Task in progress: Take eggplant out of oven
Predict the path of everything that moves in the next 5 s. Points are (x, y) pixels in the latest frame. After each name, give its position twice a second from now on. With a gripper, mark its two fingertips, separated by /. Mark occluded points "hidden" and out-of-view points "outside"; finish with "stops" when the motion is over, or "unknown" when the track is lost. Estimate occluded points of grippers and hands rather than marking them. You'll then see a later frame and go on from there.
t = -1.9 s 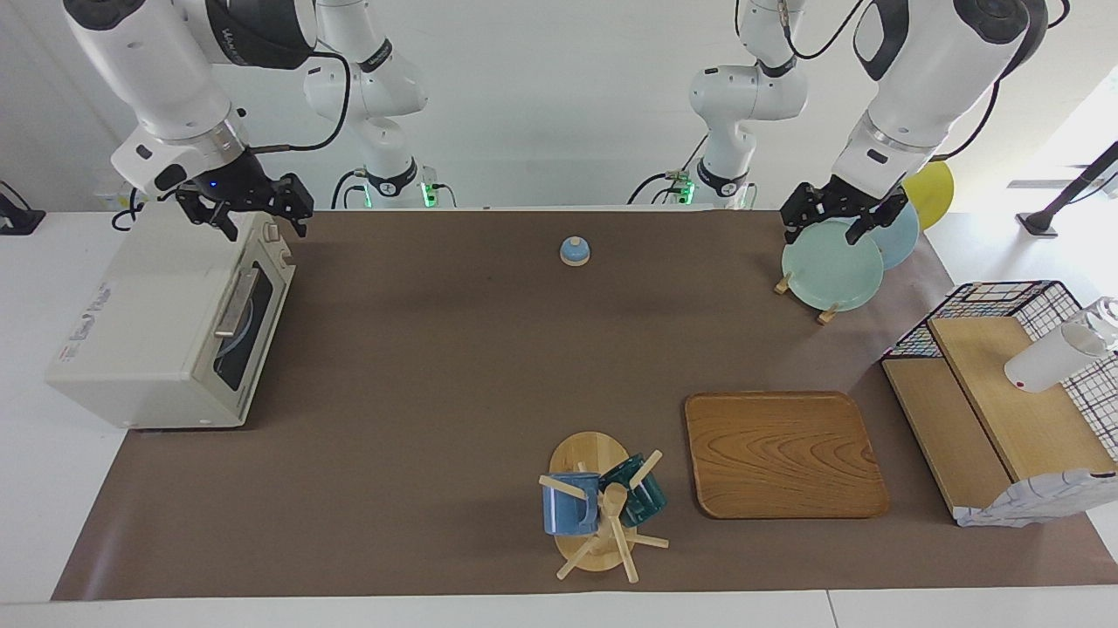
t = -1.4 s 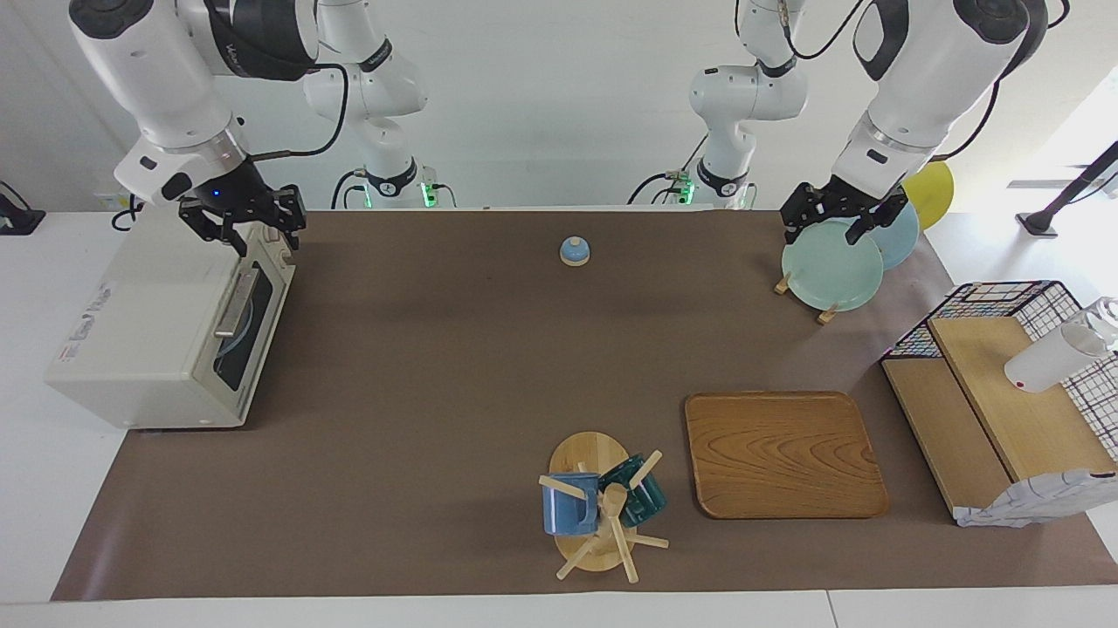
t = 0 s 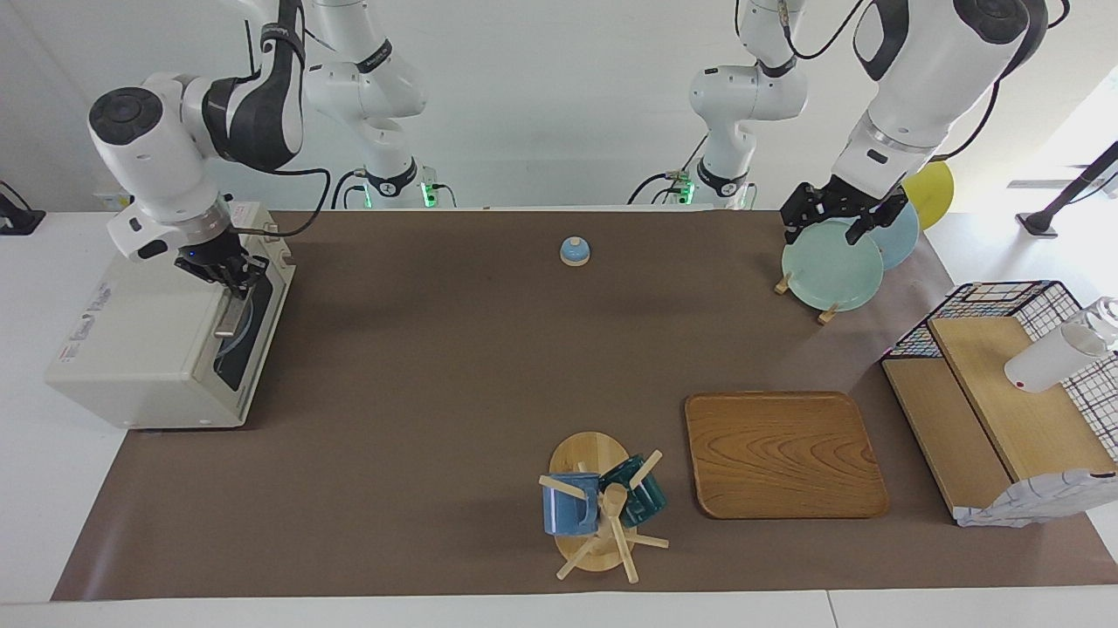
toaster oven door: (248, 330) (248, 330) (271, 337) (287, 343) (299, 349) stops
light blue plate: (231, 324) (231, 324) (231, 324) (237, 323) (244, 323) (251, 325) stops
dark purple eggplant: hidden hidden (220, 324) (229, 324) (240, 324) (251, 324) stops
robot's right gripper: (240, 293)/(240, 294) (247, 298)/(247, 298) (301, 318)/(302, 318) (340, 346)/(341, 346) (349, 354)/(349, 354) (366, 361)/(366, 361) (363, 342)/(367, 342) (312, 305)/(334, 309) (298, 316)/(320, 317) stops

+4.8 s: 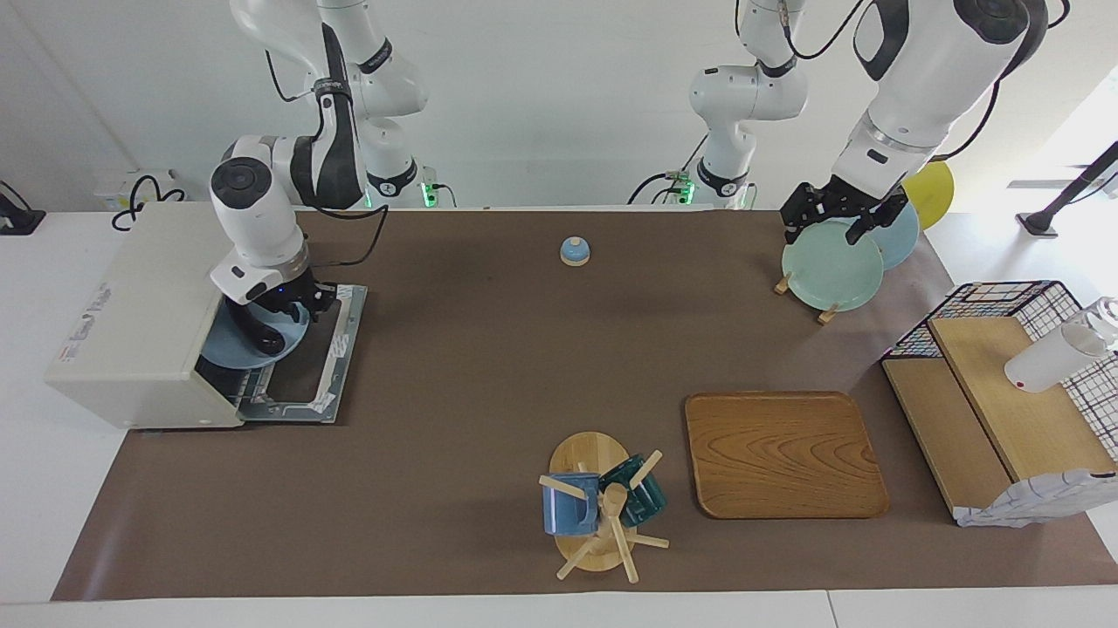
light blue plate: (257, 326) (257, 326) (266, 328) (364, 327) (506, 331) (542, 337) stops
dark purple eggplant: (257, 324) (257, 324) (261, 323) (351, 324) (487, 333) (531, 337) (547, 337) stops
robot's left gripper: (793, 241)/(849, 241) (793, 241)/(849, 241) (793, 241)/(849, 241) (793, 241)/(849, 241) (793, 241)/(849, 241) (793, 241)/(849, 241) (793, 241)/(849, 241) (793, 241)/(849, 241) (777, 248)/(830, 242) (698, 273)/(746, 264) (603, 335)/(647, 323)
robot's right gripper: (296, 319)/(313, 319) (300, 319)/(309, 319) (319, 315)/(321, 315) (451, 312)/(452, 312) (566, 334)/(568, 335) (589, 336)/(596, 336) (537, 343)/(542, 344) (417, 358)/(417, 358) (380, 357)/(380, 357) (363, 355)/(363, 355) (340, 337)/(340, 337)

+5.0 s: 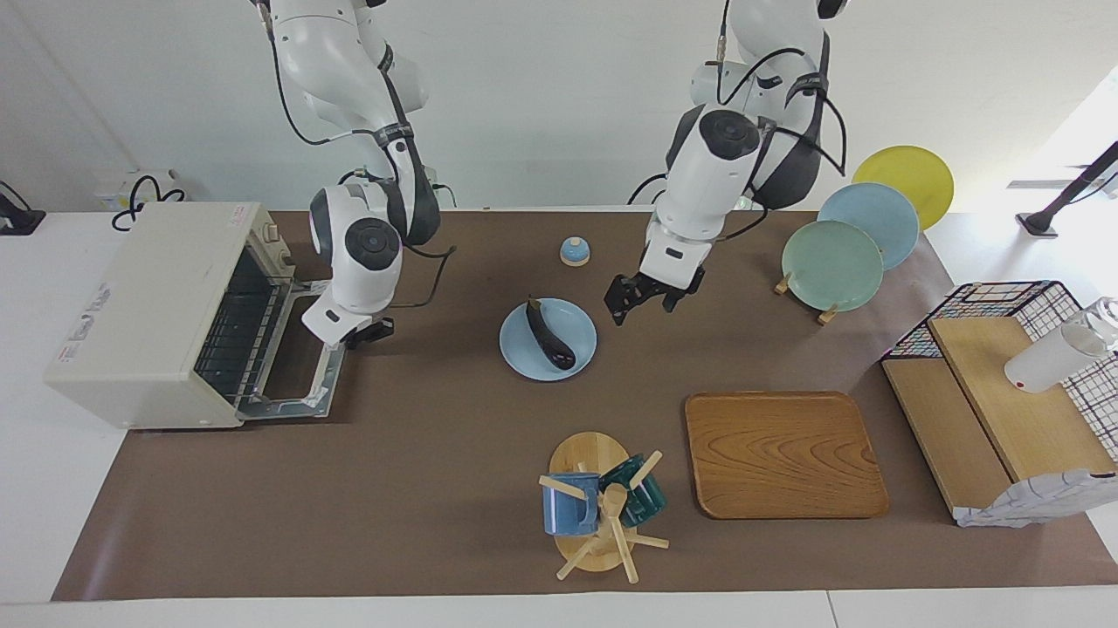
toaster oven door: (302, 349) (260, 334) (257, 333) (256, 333) stops
dark purple eggplant: (547, 337) (547, 337) (547, 337) (547, 337) (547, 337) (547, 337) (553, 341) (615, 352) (724, 403) (778, 452) (780, 456)
robot's left gripper: (598, 338)/(642, 326) (541, 359)/(584, 347) (535, 359)/(576, 346) (531, 354)/(571, 342) (533, 350)/(558, 343) (535, 351)/(558, 345) (544, 352)/(560, 347) (619, 363)/(638, 360) (750, 413)/(769, 411) (767, 461)/(786, 459) (765, 467)/(785, 465)
robot's right gripper: (335, 333)/(335, 333) (231, 292)/(232, 292) (279, 289)/(279, 289) (291, 313)/(291, 313) (274, 305)/(275, 305) (259, 290)/(268, 289) (223, 244)/(284, 241) stops

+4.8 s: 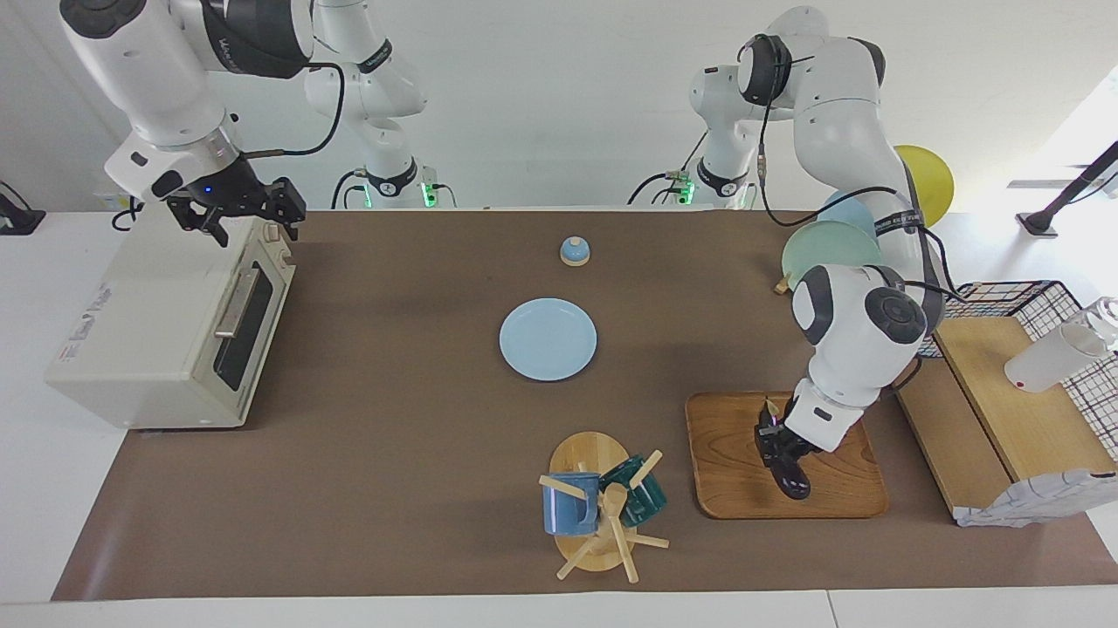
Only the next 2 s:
robot's left gripper: (767, 467)/(787, 465) (760, 464)/(796, 461) (782, 442)/(833, 437) (828, 315)/(884, 309) (805, 255)/(858, 250)

